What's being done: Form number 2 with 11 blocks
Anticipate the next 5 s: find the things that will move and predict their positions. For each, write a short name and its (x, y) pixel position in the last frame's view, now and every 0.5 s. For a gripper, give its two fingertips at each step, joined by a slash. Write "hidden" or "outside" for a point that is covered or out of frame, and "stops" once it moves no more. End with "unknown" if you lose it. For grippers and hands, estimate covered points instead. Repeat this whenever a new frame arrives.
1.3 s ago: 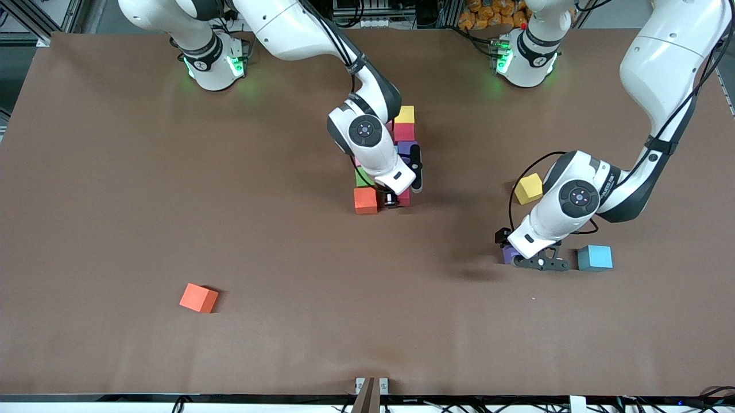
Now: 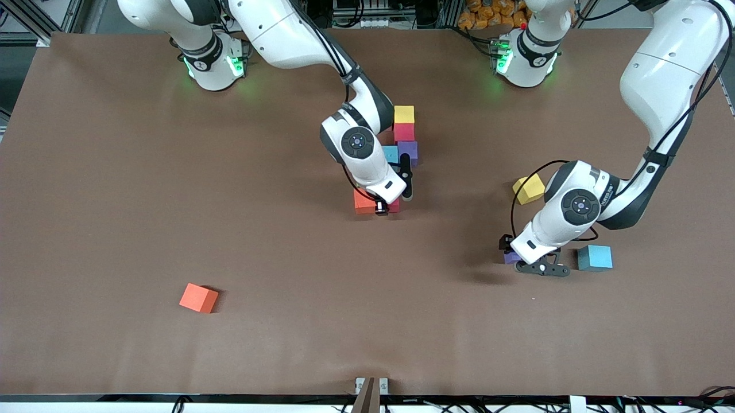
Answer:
purple block: (514, 254) (517, 254) (519, 253) (496, 237) (473, 220) (452, 206) (434, 203) (419, 200) (412, 196) stops
robot's left gripper: (506, 252)/(533, 255) (511, 253)/(531, 255) (514, 251)/(535, 256) (494, 230)/(515, 237) (473, 215)/(492, 225) (440, 203)/(455, 216) (418, 193)/(429, 208) (419, 191)/(425, 208) (407, 186)/(410, 203) stops
robot's right gripper: (386, 210)/(385, 193) (385, 210)/(384, 193) (385, 214)/(384, 187) (385, 212)/(384, 184) (358, 220)/(361, 188) (265, 260)/(282, 228) (162, 264)/(192, 237) (92, 239)/(133, 219) (65, 217)/(110, 212) (70, 206)/(115, 201) (64, 205)/(110, 201)

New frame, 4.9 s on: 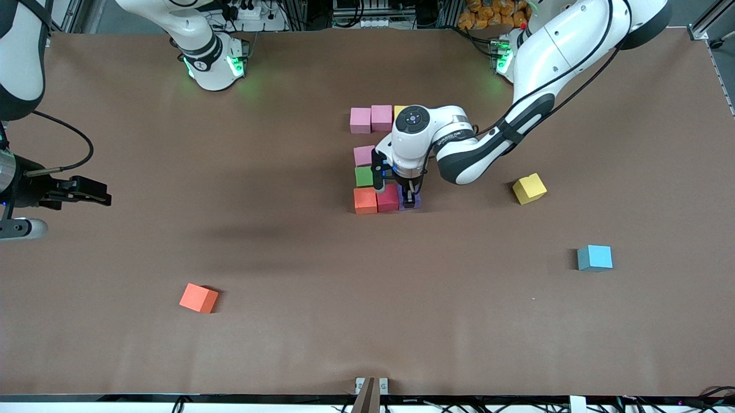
robot's left gripper: (405, 187)/(407, 204) (403, 186)/(405, 205) (404, 184)/(407, 210) (400, 180)/(403, 206) (404, 171)/(413, 200) (439, 173)/(464, 201) (513, 193)/(552, 218) (567, 173)/(619, 191) (645, 168)/(699, 180) (628, 168)/(683, 178) (627, 170)/(682, 179)
robot's right gripper: (64, 205)/(109, 201) (72, 203)/(117, 203) (72, 203)/(117, 203) (72, 203)/(117, 203) (73, 202)/(118, 202) stops

